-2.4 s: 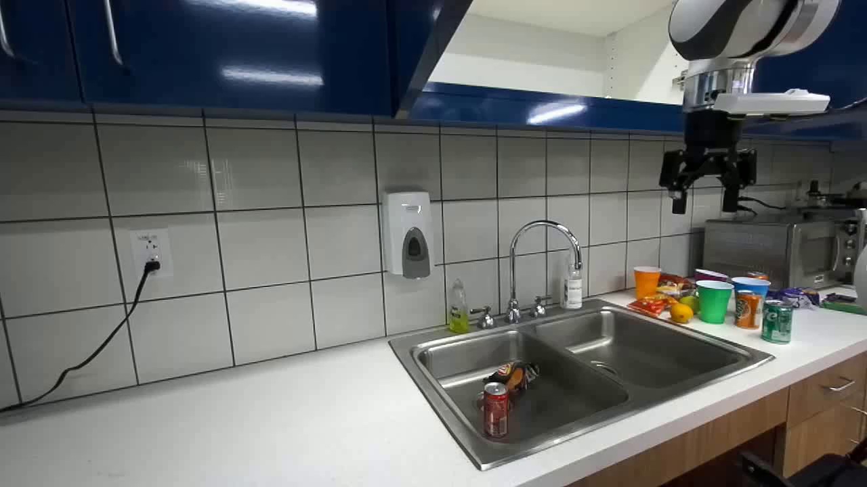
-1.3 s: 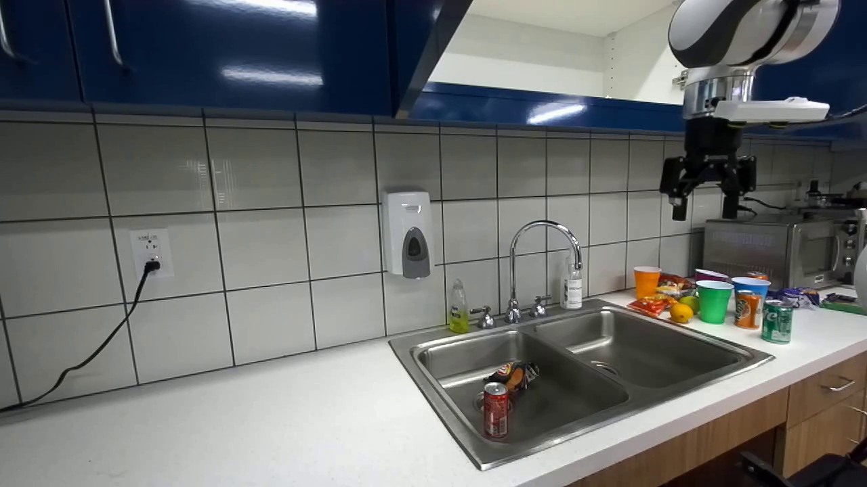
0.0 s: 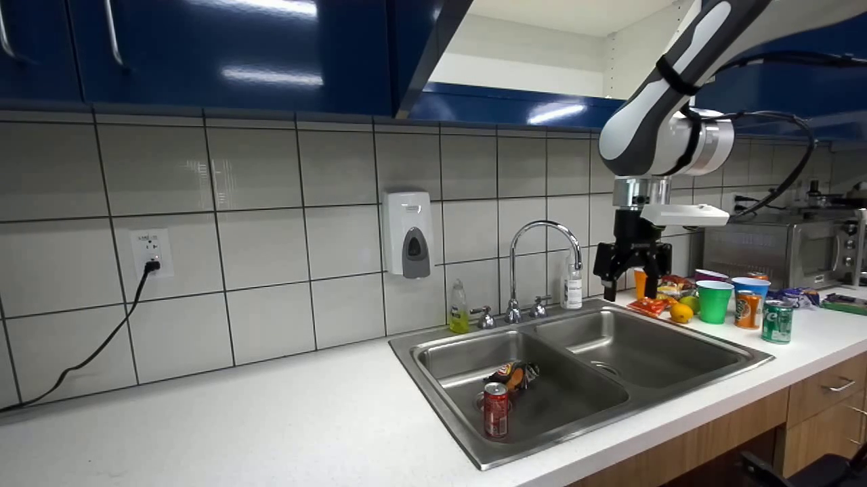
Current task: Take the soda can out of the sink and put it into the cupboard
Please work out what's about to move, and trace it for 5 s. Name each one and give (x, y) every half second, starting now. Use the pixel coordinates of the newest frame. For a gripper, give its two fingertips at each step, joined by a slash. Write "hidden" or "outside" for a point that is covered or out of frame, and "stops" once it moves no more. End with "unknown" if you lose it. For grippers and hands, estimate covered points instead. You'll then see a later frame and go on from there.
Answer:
gripper: (648, 297)/(613, 301) (621, 308)/(587, 314) (620, 308)/(587, 314) (620, 309)/(587, 315) (612, 325)/(580, 332) (590, 342)/(558, 351) (572, 367)/(539, 377) (563, 389)/(530, 400) (553, 400)/(520, 411) (541, 402)/(508, 413) (534, 402)/(501, 413)

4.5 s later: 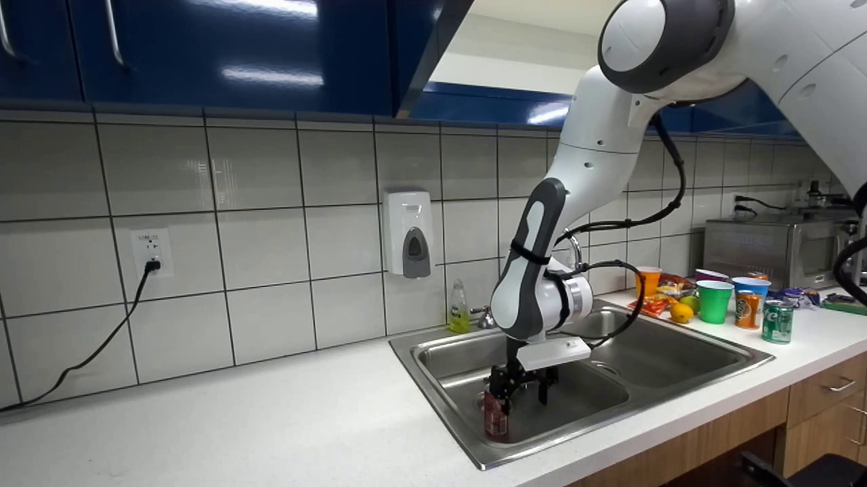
gripper: (541, 402)/(507, 413) (534, 402)/(500, 413) (532, 402)/(499, 415) (531, 402)/(498, 415) (528, 402)/(495, 416) (526, 403)/(494, 417) (520, 400)/(489, 414) (516, 400)/(485, 414) (510, 404)/(488, 414) stops

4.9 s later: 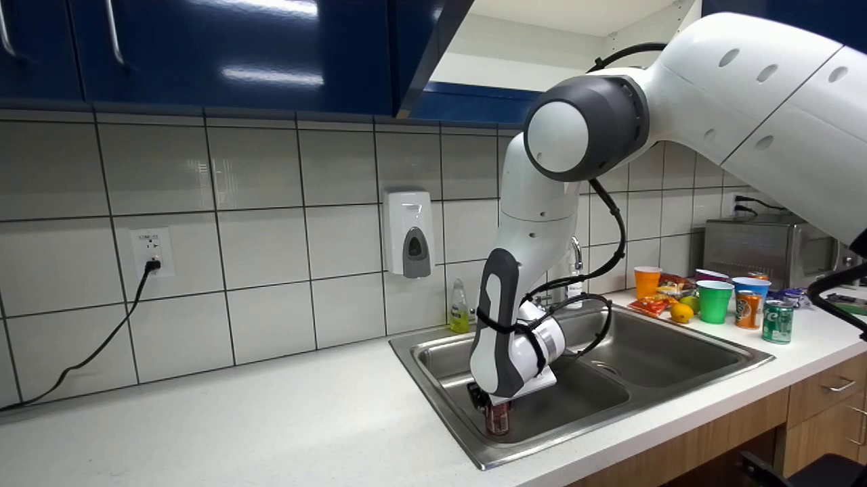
red soda can: (497, 409) (494, 405) (491, 395) (491, 387) (499, 375) (508, 360) (517, 344) (528, 328) (538, 311) (545, 291) (551, 269)
gripper: (508, 403)/(487, 413) (506, 401)/(484, 411) (503, 393)/(481, 402) (500, 383)/(479, 391) (508, 370)/(487, 378) (519, 359)/(497, 367) (530, 342)/(507, 350) (538, 329)/(514, 336) (550, 312)/(526, 319) (559, 293)/(534, 300) (567, 275)/(541, 281)

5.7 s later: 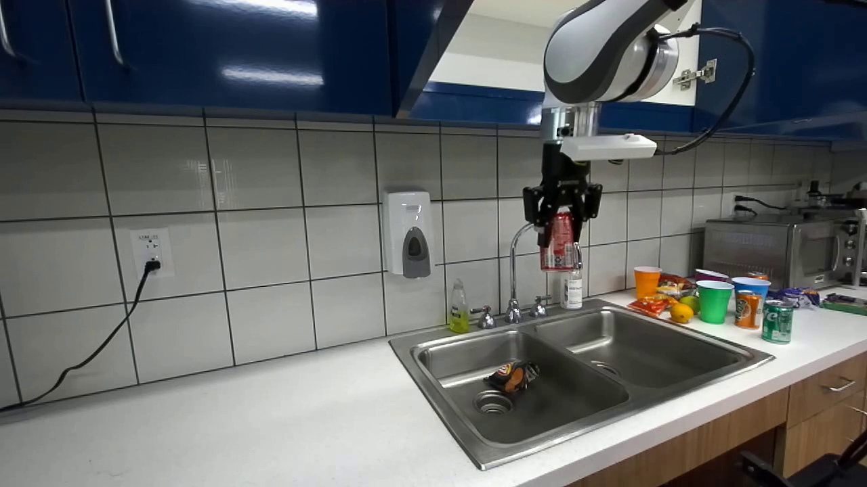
red soda can: (558, 239) (554, 220) (553, 205) (552, 191) (551, 176) (550, 168) (550, 168) (550, 172) (550, 167) (550, 159) (548, 147)
gripper: (572, 242)/(545, 247) (567, 221)/(540, 225) (567, 208)/(539, 211) (567, 193)/(540, 196) (564, 177)/(537, 180) (565, 171)/(538, 174) (565, 171)/(538, 174) (565, 174)/(538, 177) (565, 174)/(538, 176) (566, 164)/(538, 166) (563, 151)/(536, 154)

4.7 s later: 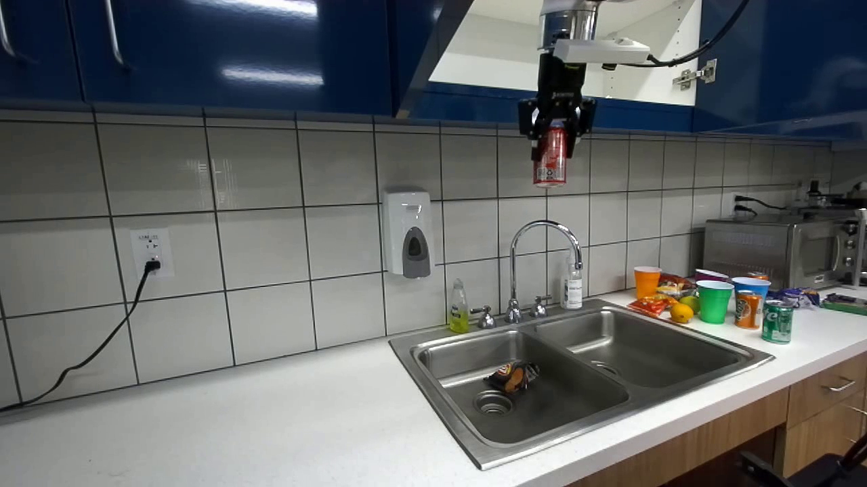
red soda can: (550, 154) (546, 140) (546, 126) (546, 110) (547, 95) (543, 92) (538, 88) (532, 80) (529, 71) (525, 59) (524, 48)
gripper: (565, 159)/(538, 161) (561, 144)/(535, 147) (561, 130)/(534, 132) (563, 113)/(536, 114) (563, 99)/(535, 99) (559, 97)/(532, 98) (552, 94)/(526, 94) (547, 84)/(521, 85) (543, 76)/(517, 76) (540, 63)/(515, 63) (539, 48)/(513, 48)

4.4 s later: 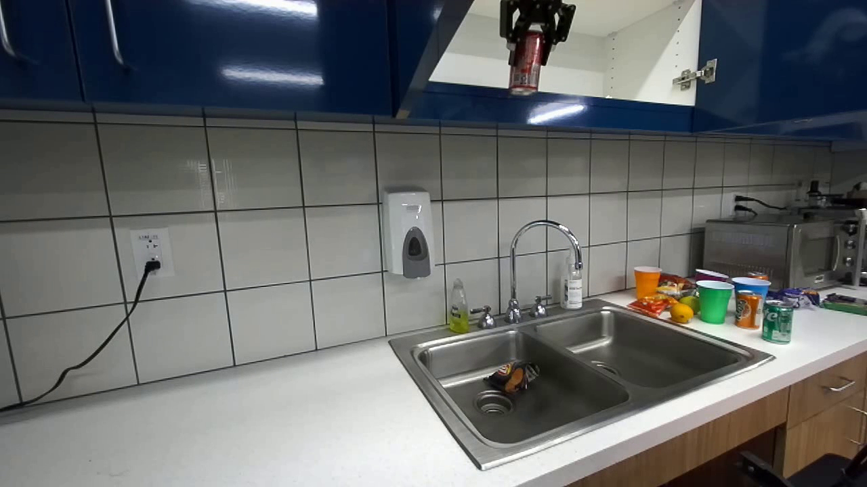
red soda can: (526, 61) (524, 50) (523, 39) (521, 39) (519, 39) (520, 45) (521, 48) (518, 54) (518, 61) (517, 69) (516, 73)
gripper: (540, 66)/(515, 66) (538, 50)/(513, 50) (537, 43)/(512, 43) (535, 45)/(510, 46) (533, 42)/(509, 42) (535, 50)/(511, 51) (535, 53)/(512, 54) (532, 59)/(509, 60) (531, 64)/(508, 66) (531, 72)/(508, 74) (530, 75)/(507, 76)

